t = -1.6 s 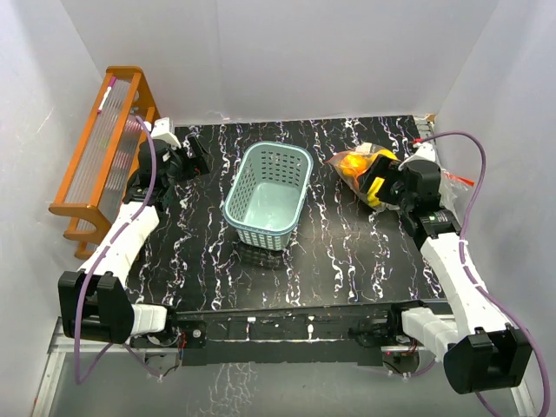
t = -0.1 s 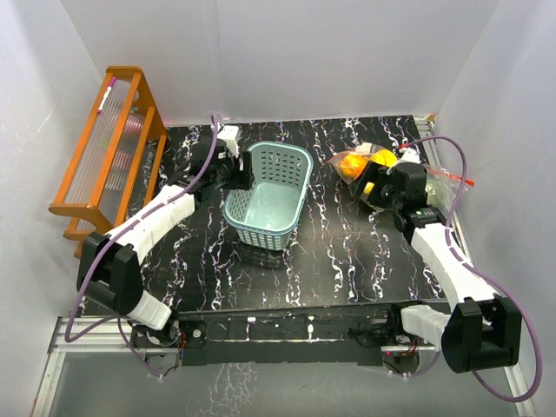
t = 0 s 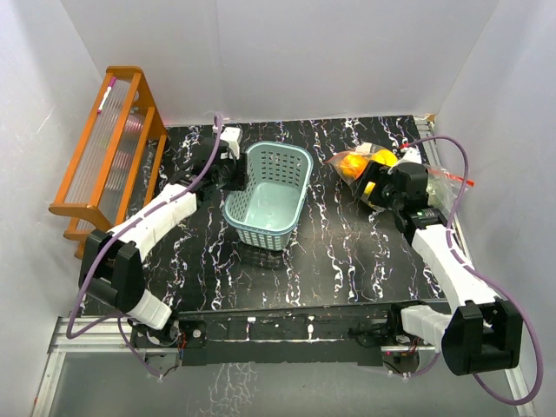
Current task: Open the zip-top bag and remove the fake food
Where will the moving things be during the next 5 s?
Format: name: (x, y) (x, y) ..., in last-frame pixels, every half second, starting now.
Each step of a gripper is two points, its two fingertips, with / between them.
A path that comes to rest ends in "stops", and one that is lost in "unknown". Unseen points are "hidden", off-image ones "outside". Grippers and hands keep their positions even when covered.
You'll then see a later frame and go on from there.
light teal plastic basket: (268, 195) (249, 186) (229, 177) (224, 177) (224, 177) (223, 177) (216, 174) (200, 171) (180, 170) stops
zip-top bag of yellow and orange fake food: (368, 174) (368, 174) (368, 174) (368, 174) (368, 174) (370, 175) (371, 177) (367, 180) (359, 182) (300, 202) (296, 206)
robot's left gripper: (235, 178)/(246, 179) (227, 176)/(230, 177) (197, 166)/(200, 166) (185, 166)/(212, 168) (197, 153)/(226, 154) (236, 171)/(262, 175) (250, 172)/(253, 172) (215, 164)/(218, 164) (204, 171)/(222, 172) (201, 151)/(228, 150) (233, 161)/(257, 161)
robot's right gripper: (352, 183)/(377, 191) (353, 183)/(379, 191) (352, 184)/(376, 192) (338, 167)/(364, 171) (322, 158)/(342, 155) (341, 160)/(343, 160) (345, 165)/(347, 165) (341, 165)/(343, 165) (333, 164)/(335, 164) (312, 174)/(314, 174) (324, 193)/(326, 193)

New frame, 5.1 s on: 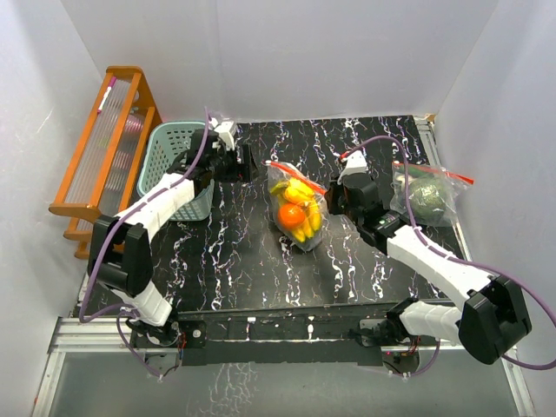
robot's left gripper: (238, 174)/(261, 174) (264, 172)/(275, 173) (275, 181)/(276, 181) (272, 183)/(278, 182) (270, 177)/(280, 174) (280, 174)/(281, 174) (281, 178)/(281, 178) (281, 175)/(282, 175) (281, 171)/(282, 171) stops
robot's right gripper: (326, 194)/(328, 194) (328, 194)/(330, 194) (327, 193)/(329, 192) (328, 193)/(330, 192) (323, 195)/(325, 194) (322, 196)/(324, 195) (292, 175)/(313, 166) (281, 183)/(295, 175) (291, 177)/(308, 169) (301, 164)/(308, 161) (299, 165)/(301, 164)

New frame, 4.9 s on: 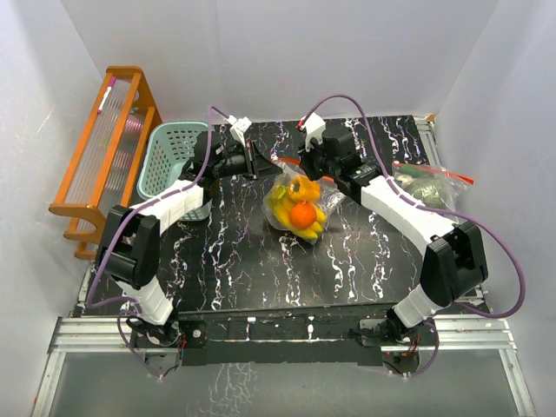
zip-top bag of yellow and orange fake food: (300, 202) (297, 195) (297, 191) (301, 191) (305, 191) (310, 194) (314, 202) (323, 218) (331, 231) (328, 235) (328, 235)
robot's left gripper: (282, 171)/(284, 171) (278, 172)/(283, 174) (282, 177)/(282, 177) (265, 173)/(281, 175) (253, 179)/(276, 173) (268, 184)/(289, 175) (292, 169)/(308, 165) (301, 200)/(311, 200) (295, 203)/(318, 206) (295, 185)/(318, 182) (312, 197)/(329, 196)
robot's right gripper: (299, 165)/(301, 164) (307, 156)/(308, 155) (291, 163)/(308, 151) (289, 172)/(306, 162) (305, 207)/(322, 199) (300, 215)/(317, 206) (300, 220)/(317, 211) (316, 179)/(336, 172) (321, 212)/(337, 209) (323, 223)/(338, 219) (323, 223)/(338, 220)

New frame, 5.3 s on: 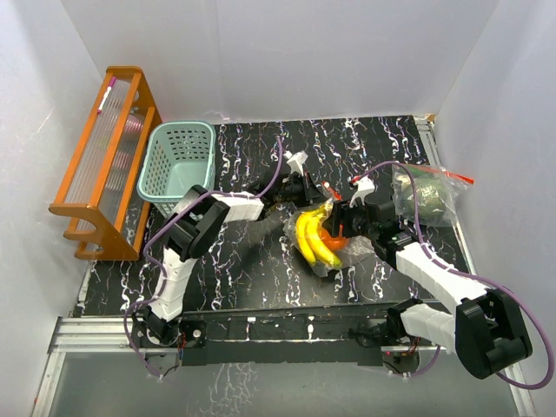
zip-top bag of yellow and orange fake food: (328, 235) (328, 235) (328, 235) (328, 236) (328, 239) (315, 234) (310, 232) stops
robot's left gripper: (328, 201)/(329, 201) (327, 197)/(333, 197) (324, 190)/(343, 189) (336, 205)/(337, 205) (338, 200)/(339, 200) (324, 195)/(325, 196) (320, 203)/(320, 204) stops
robot's right gripper: (323, 223)/(338, 220) (324, 215)/(340, 212) (325, 219)/(341, 216) (325, 219)/(341, 216) (327, 200)/(343, 198) (325, 189)/(336, 184) (316, 192)/(324, 185) (313, 194)/(318, 189) (312, 190)/(322, 179) (310, 192)/(314, 187) (313, 190)/(315, 187)

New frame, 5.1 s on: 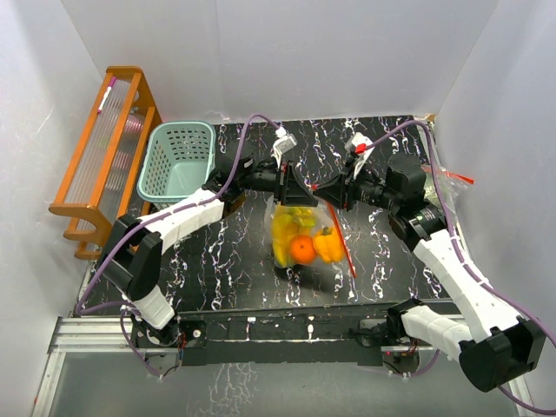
zip-top bag of yellow and orange fake food: (308, 235) (298, 212) (284, 186) (280, 192) (282, 201) (283, 205) (279, 202) (280, 202) (283, 206) (285, 212) (294, 211)
robot's left gripper: (317, 202)/(317, 202) (305, 176)/(305, 176) (282, 137)/(282, 138) (281, 154)/(281, 154) (284, 170)/(284, 171) (283, 170)/(283, 171) (283, 170)/(283, 170) (284, 170)/(283, 171) (287, 178)/(286, 178) (287, 183)/(287, 183) (294, 185)/(293, 185)
robot's right gripper: (314, 190)/(316, 187) (320, 200)/(322, 197) (322, 221)/(324, 219) (322, 214)/(332, 207) (317, 200)/(328, 194) (317, 202)/(327, 195) (317, 210)/(327, 204) (320, 204)/(331, 198) (319, 199)/(331, 194) (318, 191)/(330, 186) (315, 191)/(322, 187)

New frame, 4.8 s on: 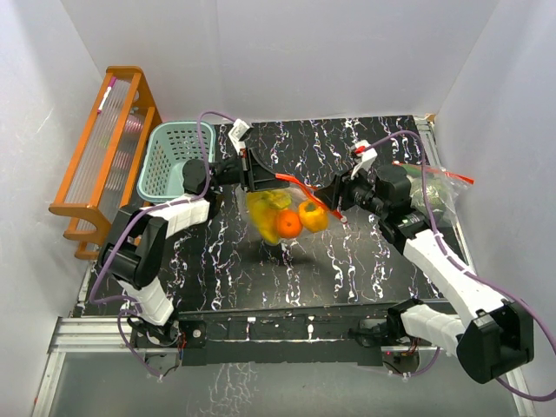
zip-top bag of yellow and orange fake food: (288, 212) (303, 210) (320, 207) (336, 212) (339, 228) (341, 229) (347, 229) (344, 227) (343, 228) (346, 231) (347, 234)
robot's left gripper: (290, 183)/(289, 184) (295, 187)/(294, 187) (287, 174)/(295, 175) (297, 184)/(297, 185) (318, 220)/(324, 224) (311, 221)/(323, 225) (316, 212)/(331, 216) (313, 229)/(314, 229) (299, 226)/(309, 229) (311, 236)/(331, 236) (315, 241)/(333, 239)
robot's right gripper: (315, 191)/(326, 185) (319, 187)/(321, 186) (338, 173)/(340, 173) (344, 171)/(346, 171) (326, 203)/(328, 203) (324, 204)/(325, 203) (330, 213)/(332, 212) (335, 208)/(336, 208) (321, 215)/(322, 215) (319, 222)/(320, 222) (321, 225)/(322, 224)

